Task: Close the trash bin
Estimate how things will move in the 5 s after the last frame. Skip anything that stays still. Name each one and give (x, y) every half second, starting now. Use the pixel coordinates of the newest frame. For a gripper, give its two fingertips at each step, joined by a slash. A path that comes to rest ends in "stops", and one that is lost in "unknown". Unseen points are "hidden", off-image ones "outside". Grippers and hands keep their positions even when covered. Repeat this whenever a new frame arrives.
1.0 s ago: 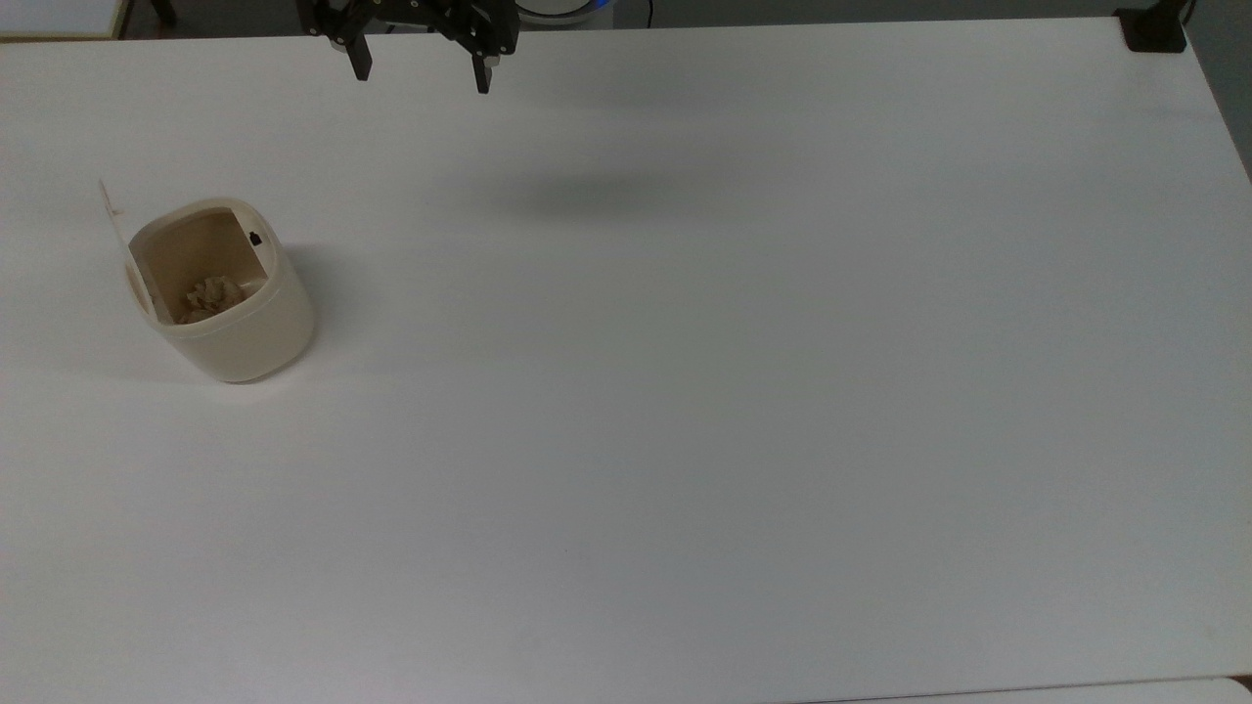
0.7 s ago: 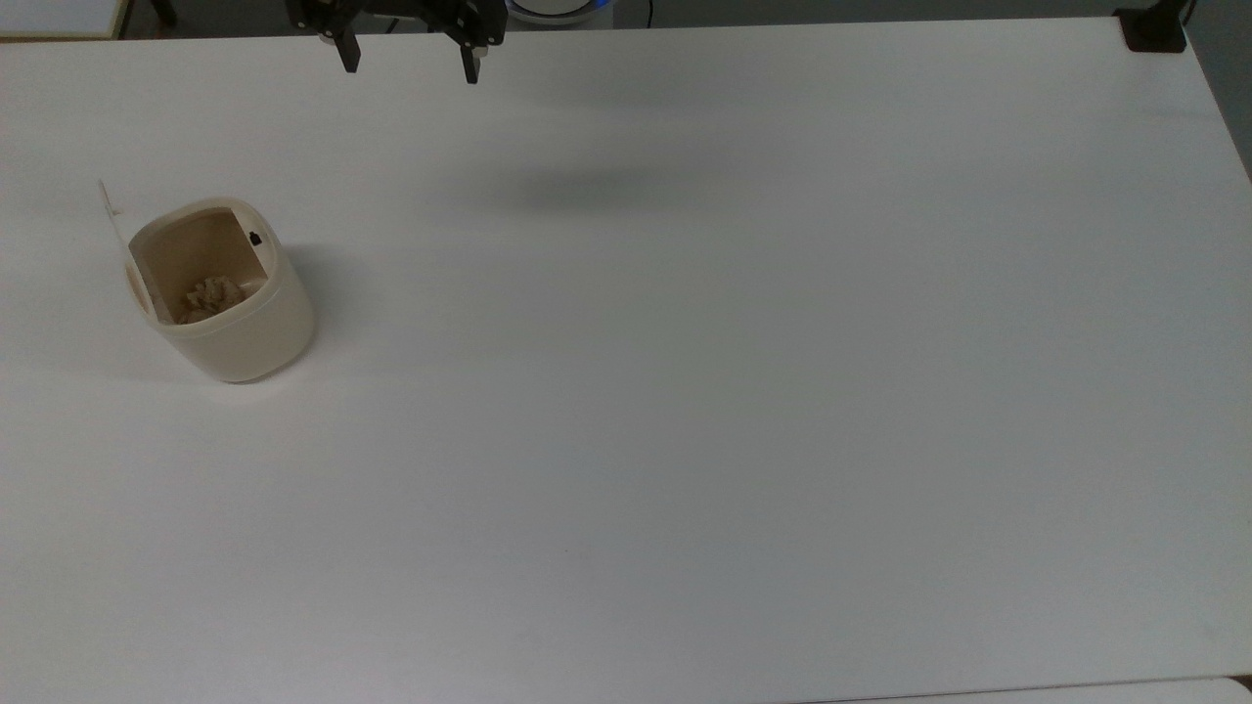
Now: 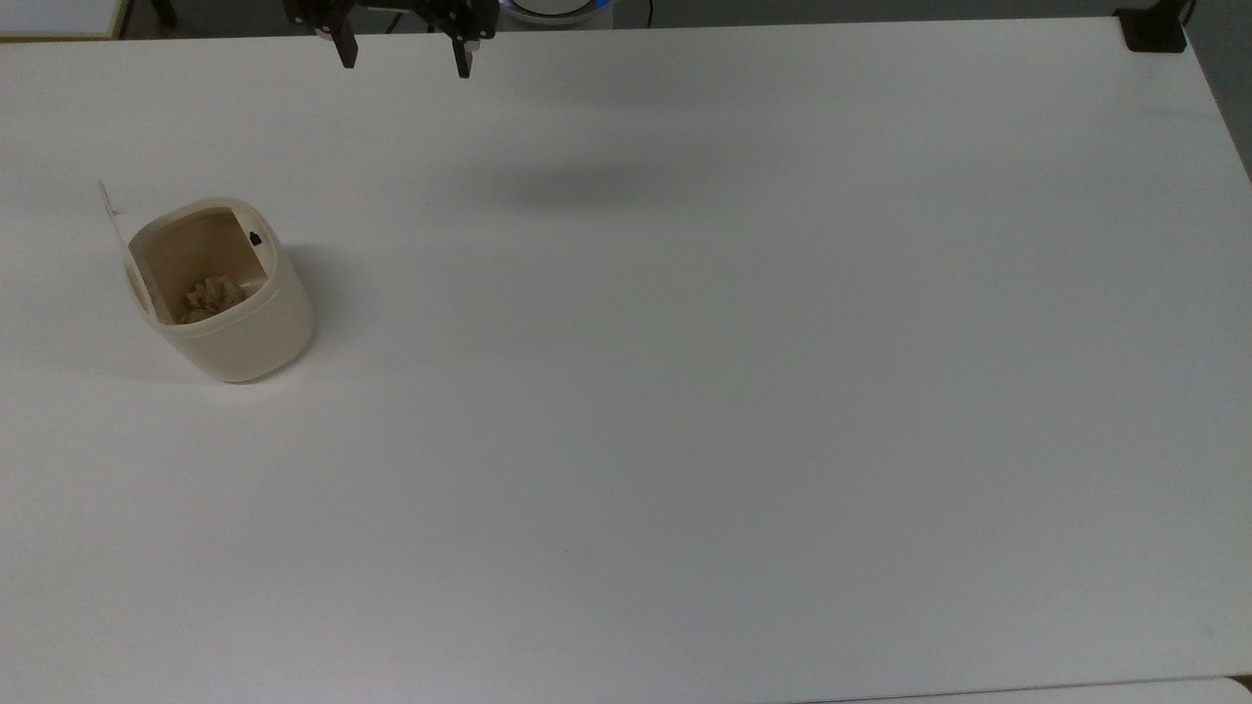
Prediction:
small cream trash bin with hinged lid: (221, 289) (221, 289) (221, 289) (221, 289) (221, 289) (221, 290) (213, 298) (192, 295) (188, 293) stops
gripper: (356, 63)/(461, 73) (377, 91)/(396, 96) (164, 163)/(164, 163) (39, 209)/(39, 210) (95, 257)/(96, 257) (253, 268)/(253, 268) (268, 276)/(268, 276) (228, 273)/(228, 273) (226, 272)/(227, 272) stops

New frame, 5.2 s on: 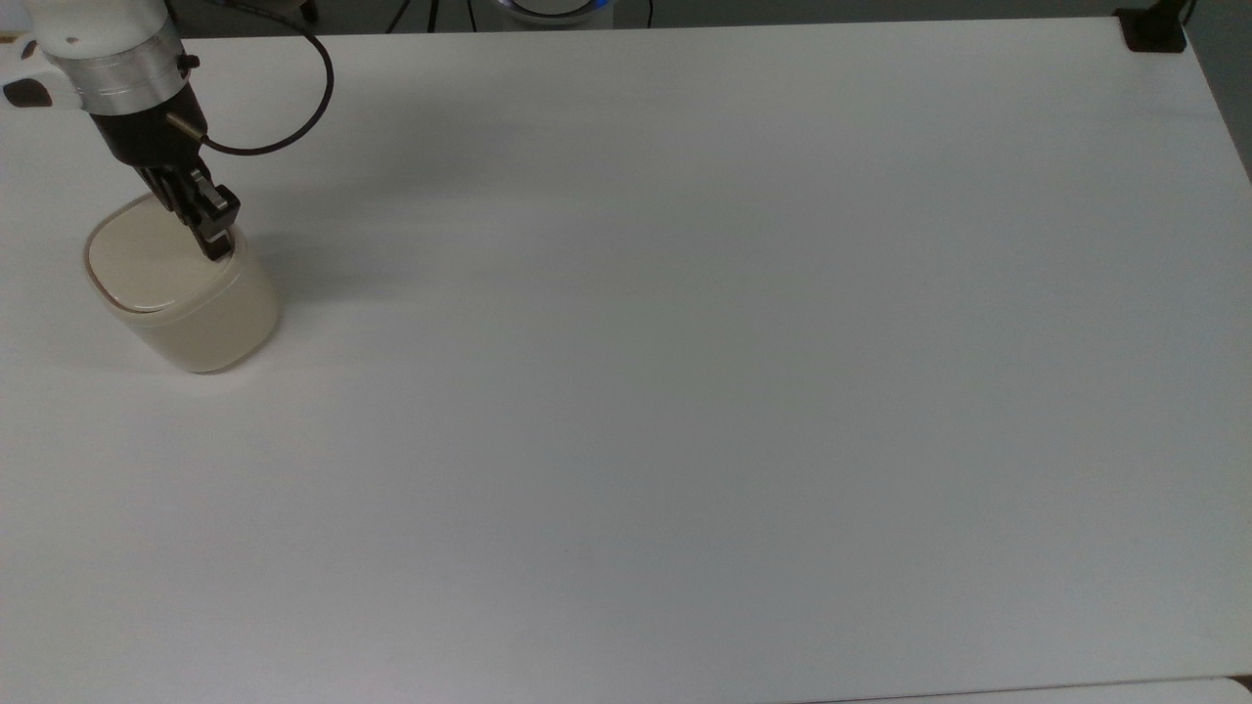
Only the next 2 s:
gripper: (221, 252)/(222, 253) (213, 219)/(226, 228) (258, 146)/(343, 177) (362, 122)/(468, 136) (376, 94)/(485, 104)

